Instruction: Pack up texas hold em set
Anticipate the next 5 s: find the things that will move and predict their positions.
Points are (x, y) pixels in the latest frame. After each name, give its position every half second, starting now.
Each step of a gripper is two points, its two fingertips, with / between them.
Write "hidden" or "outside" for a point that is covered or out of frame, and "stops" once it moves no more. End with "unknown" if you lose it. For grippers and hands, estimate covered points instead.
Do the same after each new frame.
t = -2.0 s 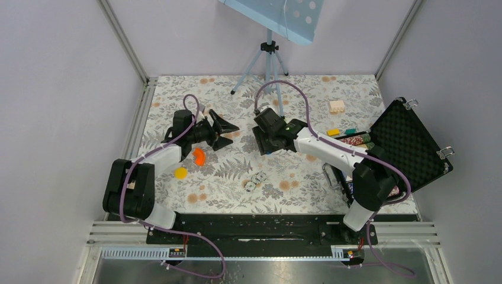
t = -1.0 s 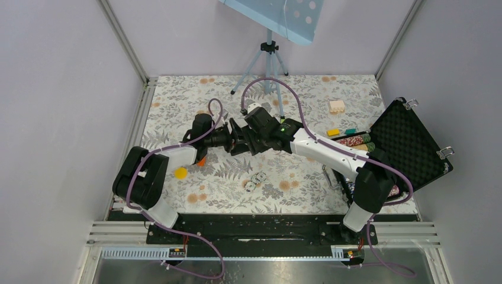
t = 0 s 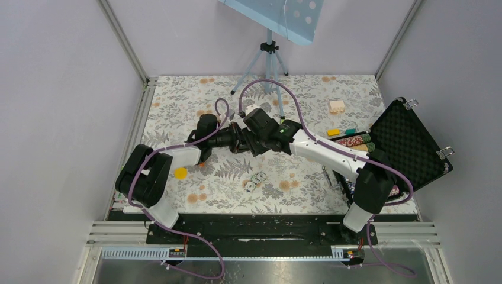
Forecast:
blue round button chip: hidden (257, 139) (257, 129) (256, 130) (256, 131) (256, 131) (256, 130) (256, 130) (256, 130) (262, 127) (311, 138)
robot's left gripper: (260, 146)/(260, 145) (261, 135)/(261, 134) (258, 126)/(258, 125) (258, 126)/(258, 125) (257, 128)/(257, 127) (257, 127)/(257, 126) (257, 127)/(257, 126) (256, 126)/(256, 126) (256, 126)/(256, 126) (257, 126)/(256, 124) (242, 107)/(243, 97)
robot's right gripper: (252, 150)/(260, 145) (259, 145)/(277, 138) (259, 140)/(270, 141) (256, 137)/(264, 137) (254, 131)/(260, 132) (254, 130)/(258, 130) (255, 133)/(258, 133) (256, 132)/(258, 133) (255, 132)/(257, 132) (257, 130)/(258, 130) (315, 131)/(315, 131)

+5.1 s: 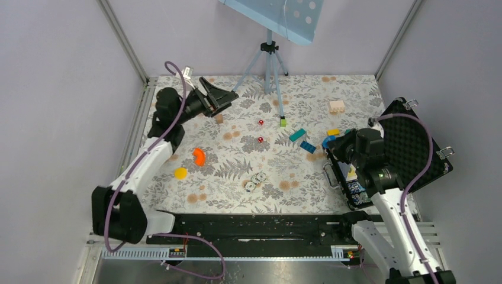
blue round button chip: (329, 143) hidden hidden hidden (347, 166) stops
robot's left gripper: (231, 103)/(238, 95) (222, 111)/(230, 103) (219, 113)/(228, 105) (220, 113)/(228, 105) (221, 114)/(228, 106) (221, 114)/(228, 106) (218, 118)/(227, 109) (198, 135)/(214, 125) (185, 140)/(205, 131) stops
robot's right gripper: (328, 142)/(328, 143) (348, 167)/(349, 168) (353, 165)/(354, 165) (348, 165)/(348, 165) (347, 163)/(349, 166) (344, 164)/(350, 172) (346, 160)/(354, 170) (326, 142)/(336, 149) (303, 140)/(314, 145) (321, 142)/(332, 149) (324, 143)/(334, 150)

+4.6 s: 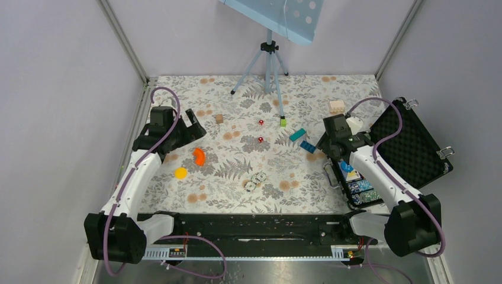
robot's left gripper: (185, 141)/(205, 131) (185, 140)/(205, 131) (186, 141)/(205, 132) (186, 141)/(206, 132) (186, 141)/(206, 132) (186, 141)/(206, 132) (178, 144)/(199, 135) (175, 149)/(195, 137) (164, 151)/(183, 136) (167, 174)/(184, 156) (169, 175)/(185, 158)
robot's right gripper: (322, 146)/(333, 153) (323, 144)/(334, 152) (301, 139)/(312, 144) (267, 135)/(278, 138) (268, 135)/(279, 138) (283, 136)/(294, 140) (273, 136)/(286, 139) (309, 137)/(321, 144) (304, 142)/(316, 148) stops

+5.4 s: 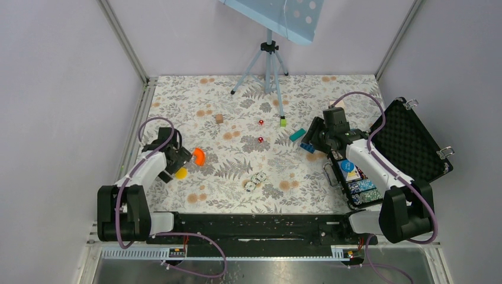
yellow round button chip: (181, 173) (181, 173) (181, 173) (182, 173) (184, 172) (188, 170) (196, 162) (208, 149) (219, 138) (222, 137) (226, 137)
robot's left gripper: (171, 178)/(186, 162) (172, 180)/(186, 165) (171, 179)/(184, 166) (175, 176)/(187, 166) (177, 174)/(187, 167) (183, 172)/(193, 166) (182, 172)/(192, 166) (192, 155)/(202, 149) (215, 138)/(225, 132) (224, 137)/(233, 131) (225, 137)/(234, 131)
robot's right gripper: (302, 141)/(313, 146) (302, 142)/(313, 147) (302, 142)/(313, 147) (302, 142)/(313, 147) (302, 142)/(313, 147) (302, 141)/(313, 146) (302, 141)/(313, 147) (289, 141)/(302, 146) (250, 140)/(261, 141) (230, 143)/(240, 142) (227, 137)/(236, 136)

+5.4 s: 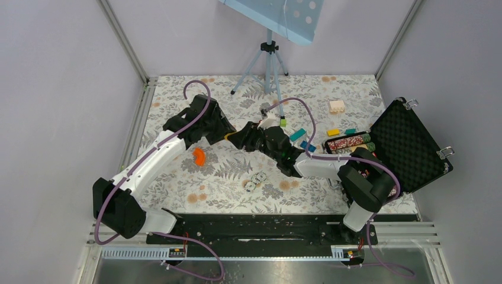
yellow round button chip: (229, 137) (231, 136) (269, 132) (340, 161) (348, 167) stops
robot's left gripper: (225, 137)/(235, 130) (226, 136)/(236, 130) (221, 128)/(241, 117) (201, 131)/(222, 122) (198, 130)/(219, 123) (196, 131)/(216, 124) stops
robot's right gripper: (228, 136)/(235, 137) (229, 135)/(230, 135) (268, 134)/(269, 134) (339, 160)/(340, 161) (347, 166)/(347, 167) (347, 166)/(347, 167) (346, 165)/(348, 167) (345, 164)/(348, 171) (344, 167)/(348, 175) (350, 156)/(355, 165) (312, 139)/(320, 145)

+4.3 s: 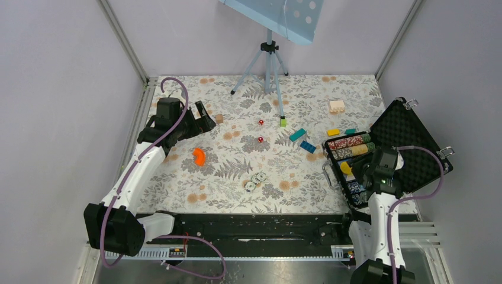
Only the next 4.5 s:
robot's right gripper: (349, 160)/(353, 169) (328, 146)/(336, 153) (287, 138)/(296, 141) (257, 132)/(274, 134) (253, 142)/(272, 140) (255, 144)/(271, 141) (255, 144)/(269, 141) stops

